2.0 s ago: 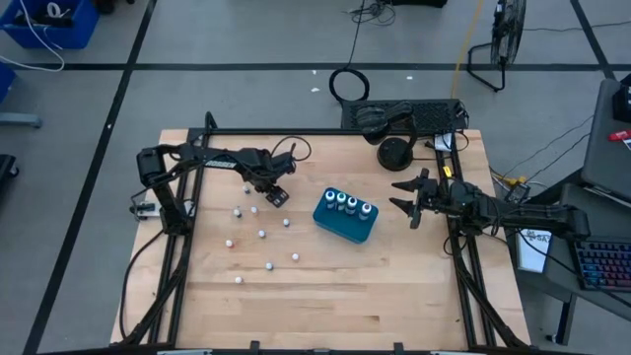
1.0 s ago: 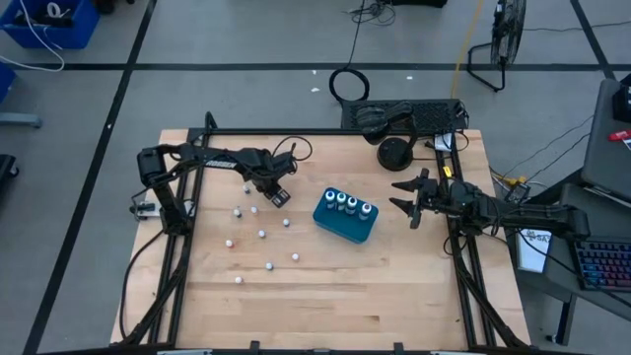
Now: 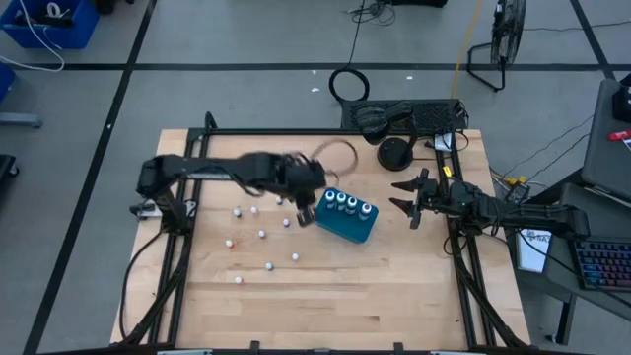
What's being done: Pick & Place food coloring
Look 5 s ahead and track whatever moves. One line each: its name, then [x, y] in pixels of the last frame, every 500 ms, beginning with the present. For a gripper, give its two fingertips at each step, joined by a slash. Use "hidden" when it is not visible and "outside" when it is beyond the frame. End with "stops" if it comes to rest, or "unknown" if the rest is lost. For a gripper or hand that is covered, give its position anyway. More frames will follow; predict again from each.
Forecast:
robot's left gripper: [315, 194]/[317, 198] [328, 213]/[328, 217] [326, 218]/[327, 222] [324, 220]/[325, 224] [324, 219]/[326, 225] [324, 217]/[327, 228] [319, 200]/[321, 212] [305, 190]/[310, 205] [269, 159]/[280, 171] [249, 181]/[260, 189] [238, 183]/[250, 189]

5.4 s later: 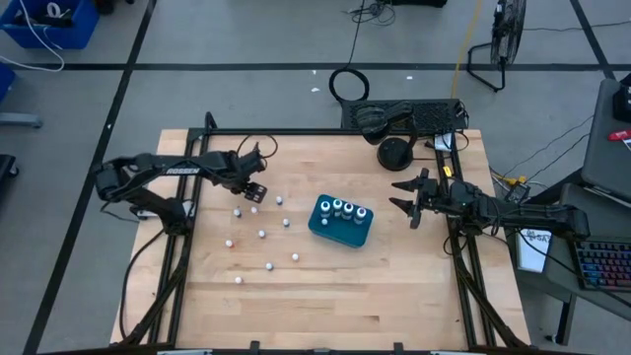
robot's left gripper: [242, 188]/[253, 193] [244, 189]/[255, 194] [246, 190]/[253, 194] [255, 191]/[258, 194] [309, 181]/[311, 185] [339, 201]/[339, 206] [342, 217]/[342, 221] [334, 223]/[335, 227] [334, 226]/[334, 230] stops

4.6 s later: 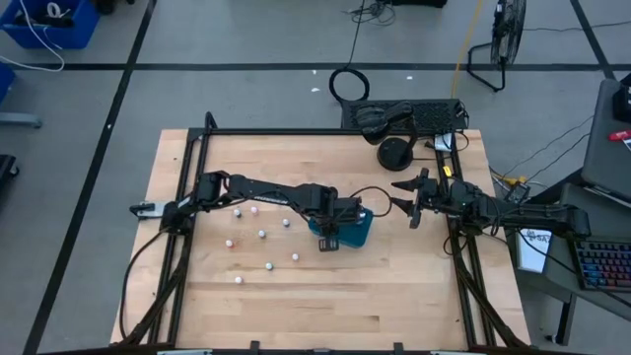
robot's left gripper: [331, 228]/[331, 232] [329, 224]/[329, 228] [320, 220]/[321, 225] [320, 224]/[320, 228] [319, 227]/[319, 231] [318, 223]/[320, 235] [319, 210]/[322, 220] [289, 193]/[295, 207] [273, 189]/[283, 200] [275, 195]/[285, 206] [277, 196]/[286, 207]

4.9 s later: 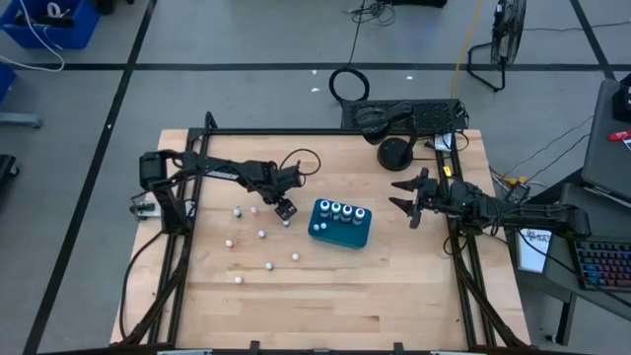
robot's left gripper: [276, 197]/[286, 208] [277, 197]/[284, 206] [283, 203]/[285, 206] [317, 203]/[318, 207] [341, 226]/[342, 230] [332, 227]/[332, 231] [328, 228]/[329, 232] [329, 226]/[330, 234] [326, 214]/[327, 223] [298, 229]/[300, 238] [295, 246]/[297, 261]

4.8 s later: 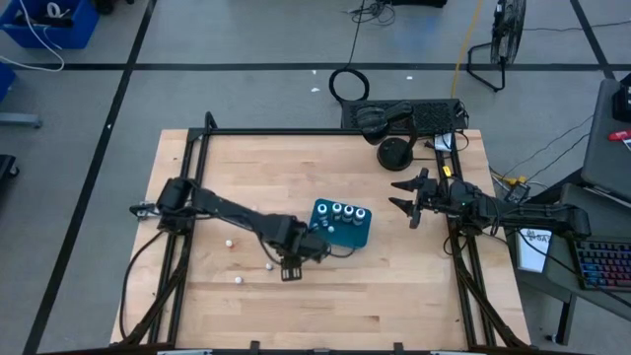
robot's left gripper: [292, 245]/[293, 257] [292, 249]/[293, 263] [296, 251]/[297, 266] [297, 250]/[298, 265] [297, 239]/[299, 254] [302, 235]/[303, 250] [303, 236]/[303, 250] [294, 251]/[294, 266] [276, 253]/[278, 269] [269, 259]/[272, 274] [269, 261]/[273, 275]

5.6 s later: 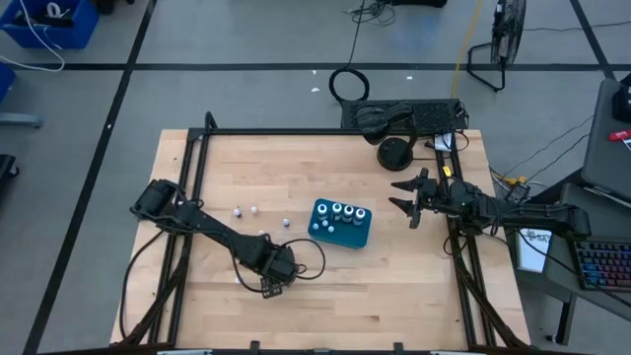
robot's left gripper: [269, 261]/[272, 275] [267, 266]/[268, 270] [268, 266]/[269, 270] [282, 250]/[283, 254] [317, 217]/[317, 221] [347, 225]/[346, 229] [349, 232]/[349, 236] [346, 232]/[346, 235] [346, 234]/[345, 238] [346, 233]/[344, 242] [355, 222]/[354, 232]

